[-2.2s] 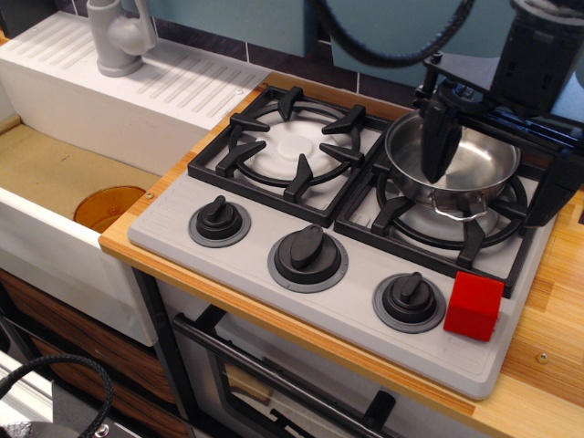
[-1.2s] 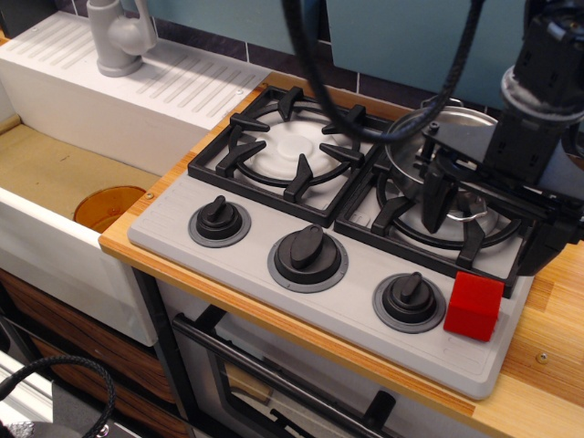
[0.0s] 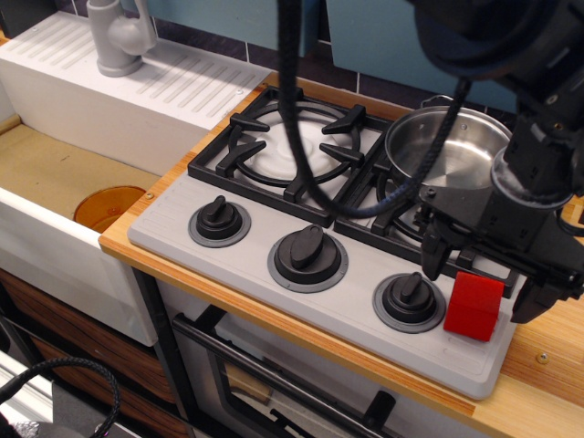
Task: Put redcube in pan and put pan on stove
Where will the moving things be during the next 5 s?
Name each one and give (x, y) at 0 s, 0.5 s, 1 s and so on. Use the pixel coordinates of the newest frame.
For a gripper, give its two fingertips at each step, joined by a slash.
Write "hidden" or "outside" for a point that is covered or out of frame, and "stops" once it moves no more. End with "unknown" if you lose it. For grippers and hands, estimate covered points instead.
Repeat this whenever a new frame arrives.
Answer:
red cube: (474, 307) (474, 308) (477, 312) (499, 246) (512, 174) (501, 122) (481, 120) (458, 156) (433, 162) stops
black robot gripper: (430, 279)/(517, 322) (430, 297)/(514, 340) (440, 312)/(499, 347) (457, 249)/(524, 285) (469, 179)/(536, 213) (464, 128)/(522, 158) (454, 109)/(507, 137) (445, 110)/(506, 143) (443, 120)/(514, 162) (420, 76)/(484, 118) (389, 67)/(446, 108)

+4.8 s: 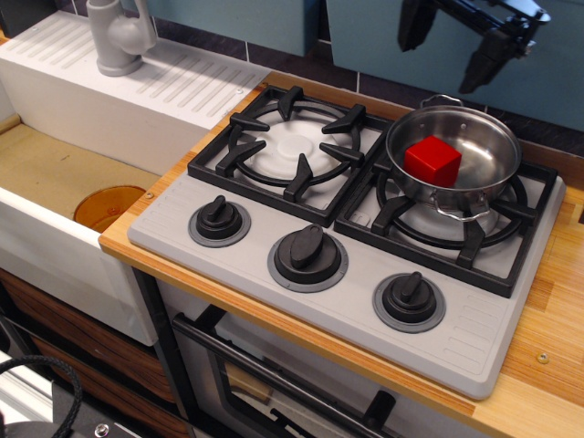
red cube: (433, 162) (434, 163) (435, 163) (442, 166) (449, 168) (448, 174) (430, 193) (431, 193) (451, 179) (398, 105) (370, 90)
steel pan with two handles: (453, 160) (453, 160) (453, 160) (453, 160) (453, 160) (451, 163) (442, 182) (439, 179) (433, 154) (382, 84) (354, 70)
black robot gripper: (406, 49)/(465, 92) (375, 85)/(429, 124) (351, 117)/(400, 152) (355, 125)/(407, 159) (357, 134)/(411, 168) (361, 154)/(403, 174) (370, 164)/(385, 174) (368, 156)/(383, 167) (368, 121)/(382, 132) (321, 60)/(335, 69) (296, 47)/(309, 57)

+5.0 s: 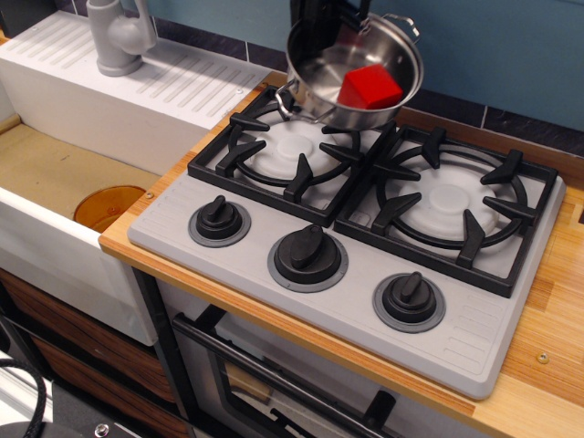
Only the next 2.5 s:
red cube: (370, 90) (330, 105) (303, 130) (294, 134) stops
steel pan with two handles: (354, 70) (315, 87) (287, 112) (275, 123) stops
black robot gripper: (296, 47)/(309, 57) (264, 65)/(277, 75) (240, 91)/(254, 101) (226, 116)/(243, 129) (214, 114)/(254, 143) (224, 68)/(266, 97)

